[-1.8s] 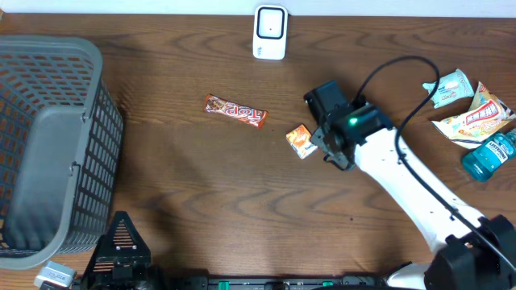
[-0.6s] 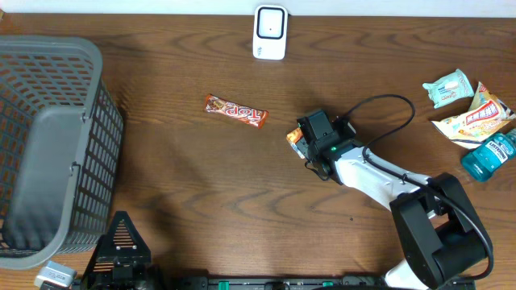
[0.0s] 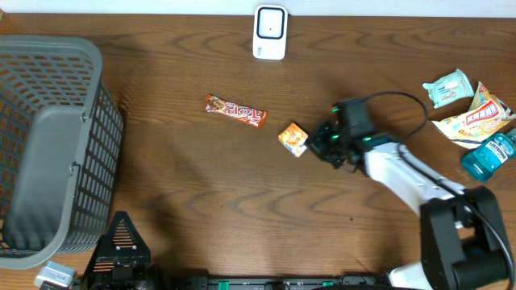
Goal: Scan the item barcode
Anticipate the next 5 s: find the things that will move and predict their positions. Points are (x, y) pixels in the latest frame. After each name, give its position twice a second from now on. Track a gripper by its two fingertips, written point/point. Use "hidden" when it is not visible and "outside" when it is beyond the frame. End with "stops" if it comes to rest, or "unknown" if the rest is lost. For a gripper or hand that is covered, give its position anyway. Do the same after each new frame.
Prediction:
small orange packet: (294, 139) (295, 139) (294, 139) (294, 140) (294, 140) (294, 140) (289, 145) (283, 150) (283, 160) (278, 170) (285, 115)
robot's right gripper: (306, 143)/(306, 143) (299, 148)/(311, 159) (303, 128)/(313, 136) (302, 133)/(310, 139) (302, 128)/(312, 136) (301, 134)/(313, 142) (303, 136)/(305, 138) (291, 145)/(291, 145) (289, 169)/(289, 169) (283, 168)/(283, 168) (285, 98)/(285, 98)

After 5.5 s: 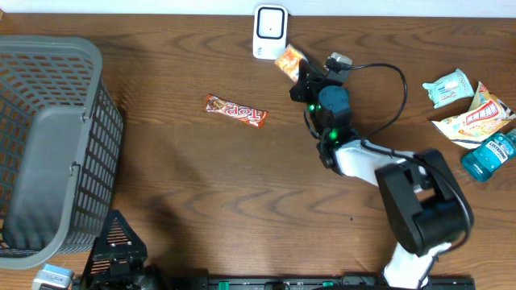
small orange packet: (291, 63) (276, 23) (272, 10) (276, 16) (406, 129) (430, 149) hidden hidden hidden hidden (453, 171)
robot's right gripper: (304, 60)/(304, 60) (286, 11)/(286, 11) (282, 13)/(282, 13) (305, 15)/(305, 15) (384, 88)/(384, 88) (455, 149)/(455, 149) (442, 137)/(476, 157) (324, 86)/(357, 88) (237, 114)/(261, 89) (223, 122)/(239, 98) (238, 108)/(238, 108)

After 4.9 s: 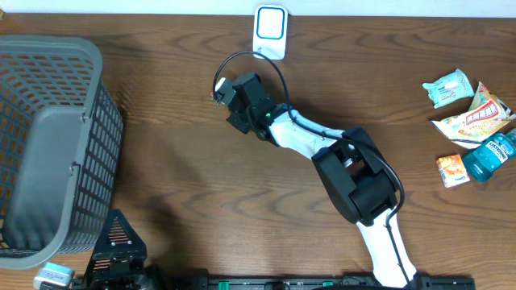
red Top candy bar: hidden (244, 132) (239, 133) (235, 138) (229, 152) (225, 162) (223, 170) hidden hidden hidden (241, 179)
robot's right gripper: (236, 107)/(236, 107) (236, 131)/(236, 131) (231, 131)/(231, 131) (226, 132)/(228, 136) (223, 125)/(233, 135) (231, 148)/(248, 143) (213, 190)/(228, 161) (220, 177)/(227, 158) (227, 182)/(233, 162) (223, 181)/(225, 175) (243, 181)/(243, 181)

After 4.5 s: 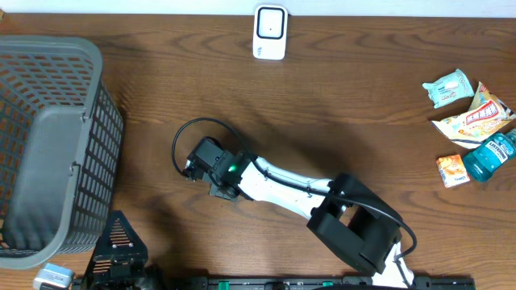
red Top candy bar: hidden (241, 179) (241, 179) (241, 179) (237, 178) (231, 175) (232, 166) (233, 157) (228, 154) (220, 152) (217, 152)
robot's right gripper: (223, 181)/(225, 175) (243, 181)/(243, 181) (224, 168)/(240, 159) (223, 189)/(242, 169) (245, 179)/(245, 179) (227, 188)/(227, 188) (226, 161)/(226, 161) (228, 157)/(228, 157) (225, 149)/(225, 150) (218, 122)/(243, 131) (204, 149)/(217, 143)

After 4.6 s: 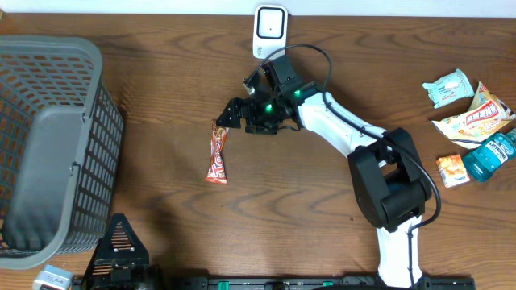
red Top candy bar: (218, 151) (216, 153) (215, 154) (214, 155) (214, 155) (211, 157) (207, 160) (207, 160) (207, 162) (207, 165) (207, 167)
robot's right gripper: (218, 123)/(244, 129) (211, 147)/(211, 147) (213, 123)/(213, 123) (216, 140)/(216, 140) (209, 134)/(209, 134) (209, 155)/(209, 155) (203, 137)/(203, 137) (194, 132)/(194, 132) (199, 147)/(199, 147) (198, 135)/(198, 135) (212, 166)/(212, 166)

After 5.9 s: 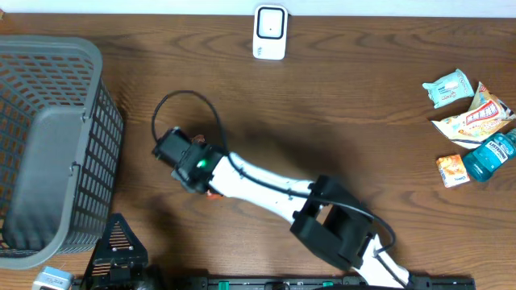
red Top candy bar: (207, 168) (218, 160) (232, 155) (239, 155) (249, 155) (218, 166) (217, 166) (217, 167) (219, 166) (222, 158) (224, 147)
robot's right gripper: (189, 169)/(198, 161) (210, 161)/(216, 156) (222, 157)/(231, 149) (225, 151)/(238, 143) (244, 151)/(244, 151) (200, 162)/(200, 162) (207, 178)/(223, 165) (196, 175)/(207, 162) (212, 167)/(215, 164) (220, 170)/(220, 170) (214, 146)/(214, 146)

